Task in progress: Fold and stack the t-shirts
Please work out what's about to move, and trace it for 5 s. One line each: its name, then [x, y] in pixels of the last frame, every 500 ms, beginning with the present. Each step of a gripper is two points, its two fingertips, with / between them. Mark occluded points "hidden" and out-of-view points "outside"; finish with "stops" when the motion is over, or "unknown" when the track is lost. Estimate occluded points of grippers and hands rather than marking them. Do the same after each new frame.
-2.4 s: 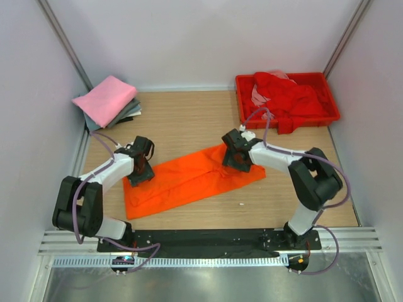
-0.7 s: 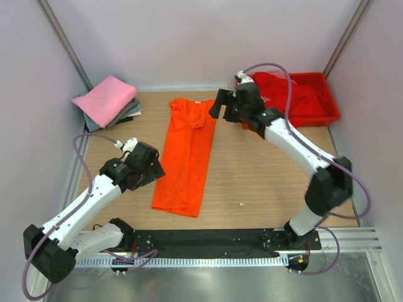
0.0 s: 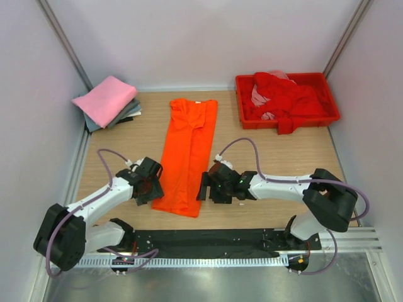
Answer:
orange t-shirt: [187, 157] [187, 157] [188, 160] [192, 159] [193, 148] [193, 141] stops
robot's left gripper: [148, 201]/[160, 196] [156, 202]/[157, 201] [160, 205]/[160, 205] [171, 212]/[171, 212] [175, 183]/[175, 183] [169, 160]/[169, 160] [169, 147]/[169, 147] [168, 138]/[172, 137] [153, 128]/[164, 124] [176, 167]/[182, 166] [178, 171]/[183, 170]
robot's right gripper: [198, 198]/[215, 201] [193, 204]/[204, 206] [206, 209]/[206, 209] [222, 207]/[222, 207] [221, 177]/[221, 177] [219, 153]/[219, 153] [216, 139]/[216, 139] [210, 131]/[222, 133] [219, 123]/[231, 125] [210, 155]/[216, 156] [203, 148]/[208, 148]

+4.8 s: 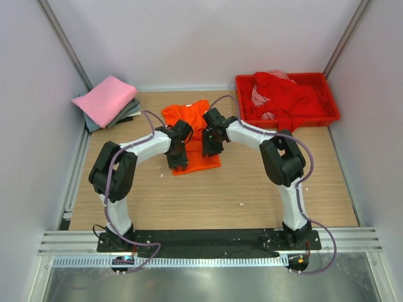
robot's left gripper: [178, 170]/[183, 169] [176, 173]/[182, 172] [165, 154]/[173, 152] [159, 139]/[166, 137] [149, 148]/[158, 144] [140, 148]/[151, 144] [136, 158]/[148, 156] [136, 158]/[147, 155] [136, 158]/[147, 155] [137, 158]/[149, 156] [156, 178]/[171, 172]
robot's right gripper: [204, 155]/[209, 155] [206, 118]/[211, 119] [213, 135]/[222, 137] [210, 140]/[219, 141] [200, 126]/[210, 127] [198, 135]/[207, 136] [203, 137]/[204, 137] [205, 132]/[205, 132] [211, 134]/[211, 134] [210, 135]/[222, 136] [216, 161]/[230, 163]

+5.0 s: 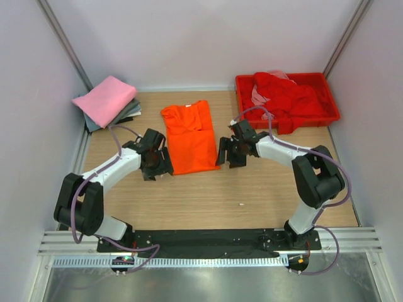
orange t-shirt: [191, 137] [191, 137] [191, 138] [191, 138] [192, 144] [198, 164] [199, 159] [200, 154] [199, 150] stops
robot's left gripper: [156, 179]/[171, 173] [162, 178]/[176, 171] [164, 181]/[176, 174] [168, 174]/[173, 171] [175, 173]/[175, 173] [168, 188]/[168, 188] [171, 174]/[171, 174] [173, 136]/[173, 136] [157, 131]/[171, 124] [161, 156]/[175, 147] [168, 156]/[180, 147]
robot's right gripper: [217, 164]/[230, 166] [214, 165]/[221, 166] [217, 167]/[217, 167] [216, 167]/[216, 167] [220, 175]/[220, 175] [225, 188]/[226, 188] [229, 178]/[229, 178] [224, 134]/[224, 134] [218, 122]/[233, 125] [223, 153]/[236, 157] [226, 176]/[239, 179]

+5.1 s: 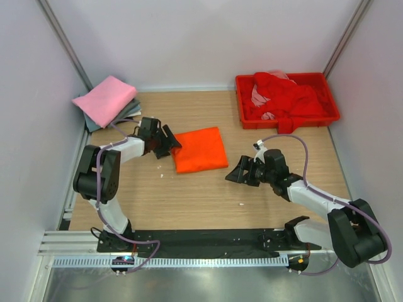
orange t-shirt: [199, 150] [200, 149] [187, 136] [166, 113] [144, 89] [116, 65] [108, 63] [106, 79] [103, 94] [102, 99] [101, 102]
robot's left gripper: [170, 154]/[181, 146] [181, 146]/[181, 146] [174, 123]/[174, 123] [161, 102]/[162, 101] [139, 74]/[139, 73] [107, 49]/[107, 49] [92, 39]/[92, 38] [96, 86]/[96, 86] [84, 92]/[84, 91] [79, 106]/[81, 99] [79, 124]/[84, 113]

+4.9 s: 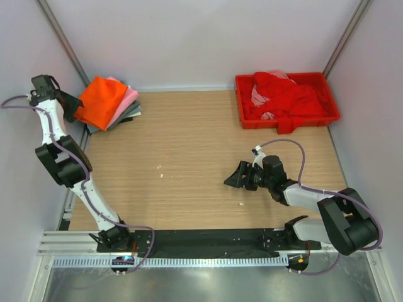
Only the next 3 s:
robot's left gripper: [77, 118]/[81, 108] [80, 127]/[84, 116] [104, 103]/[111, 94] [108, 96]/[116, 87] [100, 77]/[114, 65] [117, 147]/[134, 140] [126, 171]/[142, 164]

